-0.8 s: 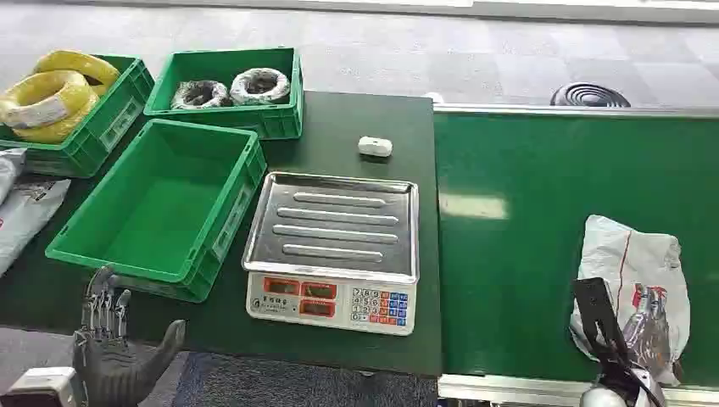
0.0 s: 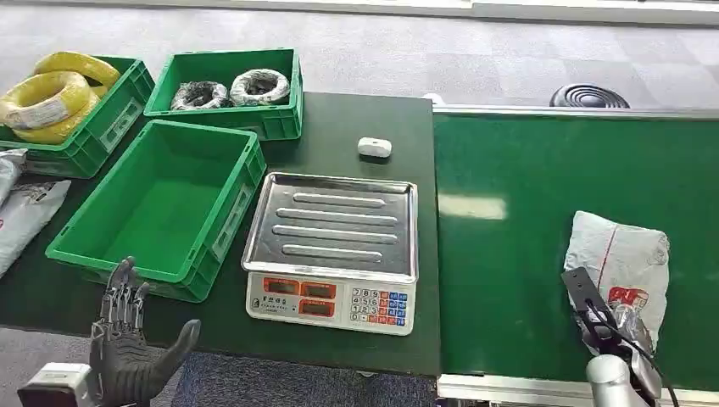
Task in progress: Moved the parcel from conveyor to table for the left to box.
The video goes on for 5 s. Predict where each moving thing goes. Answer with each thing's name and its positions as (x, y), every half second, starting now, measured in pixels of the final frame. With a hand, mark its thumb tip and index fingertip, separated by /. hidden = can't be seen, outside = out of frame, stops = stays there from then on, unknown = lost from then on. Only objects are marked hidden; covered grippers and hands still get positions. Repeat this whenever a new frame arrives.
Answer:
white plastic parcel with red logo: (616, 287) (618, 226) (529, 154) (416, 158) (380, 194) (381, 204) (383, 209) stops
left robot hand: (195, 323)/(129, 260) (186, 324)/(116, 265) (190, 317)/(121, 253) (201, 311)/(134, 241) (209, 303)/(145, 232) (215, 297)/(153, 224) (236, 290)/(180, 217) (280, 283)/(234, 207) (332, 277)/(298, 199) (362, 285)/(340, 209) (367, 288)/(348, 215)
right robot hand: (601, 322)/(621, 306) (605, 256)/(603, 238) (538, 210)/(543, 186) (456, 206)/(459, 181) (424, 221)/(419, 198) (404, 238)/(407, 181) (396, 257)/(405, 163) (458, 272)/(497, 190) (560, 286)/(648, 238) (586, 292)/(708, 248) (562, 291)/(688, 239)

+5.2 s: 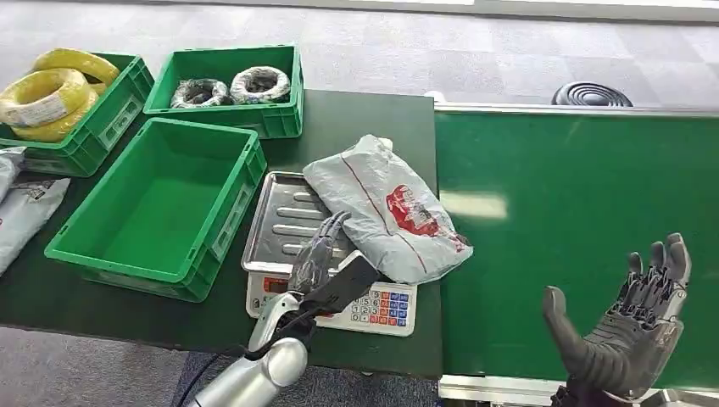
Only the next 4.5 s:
white plastic parcel with red logo: (385, 212) (385, 212) (381, 213) (377, 214) (373, 215) (348, 206) (184, 129) (70, 135) (126, 206) (115, 206)
white plastic parcel: hidden hidden hidden hidden hidden hidden (717, 228) (716, 245) (712, 259) (708, 265)
left robot hand: (366, 286)/(347, 214) (377, 287)/(355, 215) (377, 277)/(360, 224) (377, 266)/(364, 234) (377, 256)/(368, 244) (349, 232)/(337, 217) (160, 143)/(142, 114) (52, 137)/(34, 117) (99, 157)/(17, 112) (36, 155)/(2, 157)
right robot hand: (553, 290)/(675, 237) (554, 290)/(677, 237) (558, 289)/(682, 237) (562, 288)/(686, 236) (566, 287)/(691, 236) (570, 292)/(696, 244) (573, 301)/(695, 254) (562, 295)/(674, 246) (552, 291)/(656, 239) (537, 301)/(630, 246)

